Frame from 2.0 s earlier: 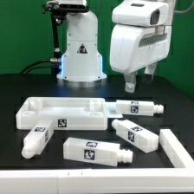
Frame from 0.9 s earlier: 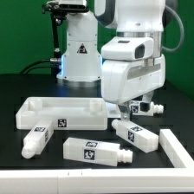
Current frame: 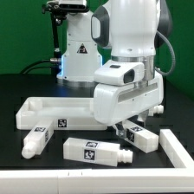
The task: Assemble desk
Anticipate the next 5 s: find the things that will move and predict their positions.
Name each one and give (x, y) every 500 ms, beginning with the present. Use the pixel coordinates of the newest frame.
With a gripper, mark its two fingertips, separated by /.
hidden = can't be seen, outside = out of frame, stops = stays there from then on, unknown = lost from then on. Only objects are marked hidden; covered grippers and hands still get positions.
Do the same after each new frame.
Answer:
white desk leg: (136, 135) (138, 128) (140, 118) (148, 112) (153, 113) (159, 118) (166, 122) (168, 123) stops
gripper: (125, 137)/(139, 130) (129, 133)/(137, 129) (132, 116)/(142, 114) (141, 110)/(152, 109) (144, 110)/(156, 109) (152, 115)/(164, 114) (158, 121)/(170, 119) (159, 122)/(174, 120) (140, 110)/(167, 105) (129, 117)/(154, 110) (125, 117)/(148, 109)

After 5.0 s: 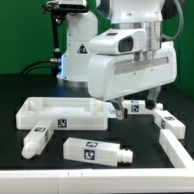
white desk leg: (96, 152) (96, 152) (96, 152) (96, 152) (93, 146) (79, 132) (58, 119) (30, 108) (11, 103) (5, 103) (1, 112)
gripper: (125, 117)/(148, 109) (112, 130)/(131, 119) (106, 140)/(122, 127) (84, 158)/(101, 143) (87, 155)/(97, 146) (59, 122)/(65, 116) (54, 123)/(59, 116) (20, 108)/(20, 102) (16, 105)/(8, 101) (8, 102)/outside (1, 110)/outside

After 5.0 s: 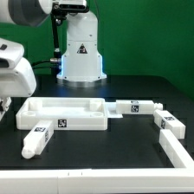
white desk leg: (1, 112) (2, 118) stops
gripper: (1, 110)/outside (3, 118)/outside (7, 111)/outside (3, 98)/outside (1, 100)/outside outside outside/(7, 84) outside/(14, 85) (2, 96)/(29, 88) (14, 98)/(40, 96) (16, 101)/(42, 100)

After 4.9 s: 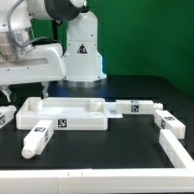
white desk leg: (38, 138) (38, 138) (38, 138) (38, 138) (38, 138) (38, 138) (38, 138) (38, 138) (33, 147) (29, 152) (29, 152)
white desk leg: (139, 107) (139, 107) (139, 107) (139, 107) (139, 107) (139, 107) (139, 107) (140, 107) (143, 107) (145, 107) (145, 107)
white desk top: (63, 114) (60, 113) (60, 114) (60, 114) (60, 114) (64, 114) (71, 116) (72, 116) (78, 107) (98, 109) (107, 117)
gripper: (14, 101)/(40, 99) (23, 105)/(48, 105) (23, 97)/(49, 96) (16, 98)/(42, 97) (17, 104)/(42, 104) (23, 108)/(48, 109) (30, 109)/(39, 109) (34, 109)/(36, 109) (37, 96)/(39, 96) (49, 96)/(51, 96) (59, 112)/(61, 112)

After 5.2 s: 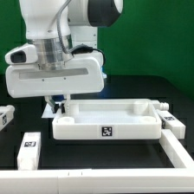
white desk top: (107, 119) (116, 130) (120, 134) (122, 141) (116, 144) (114, 151) (117, 153) stops
gripper: (59, 113)/(61, 112) (63, 125)/(65, 125) (63, 130)/(65, 130) (68, 141)/(71, 141) (54, 142)/(57, 142) (57, 147)/(60, 146) (55, 147)/(62, 147) (62, 119)/(95, 117) (72, 115)/(107, 111) (117, 105)/(149, 102) (123, 107)/(154, 106)

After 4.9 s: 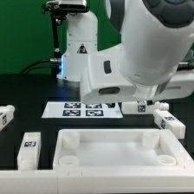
white desk leg: (169, 124) (169, 124) (169, 124) (169, 124) (169, 124) (168, 123) (167, 122) (161, 89) (168, 95) (179, 89) (176, 98)
gripper: (115, 106)/(147, 103) (139, 107)/(170, 107) (155, 109)/(184, 110) (155, 110)/(184, 111) (157, 120)/(186, 123) (159, 123)/(182, 125) (164, 120)/(176, 121) (156, 87)/(171, 87) (161, 89)/(177, 88) (169, 79)/(187, 77) (167, 82)/(186, 80)

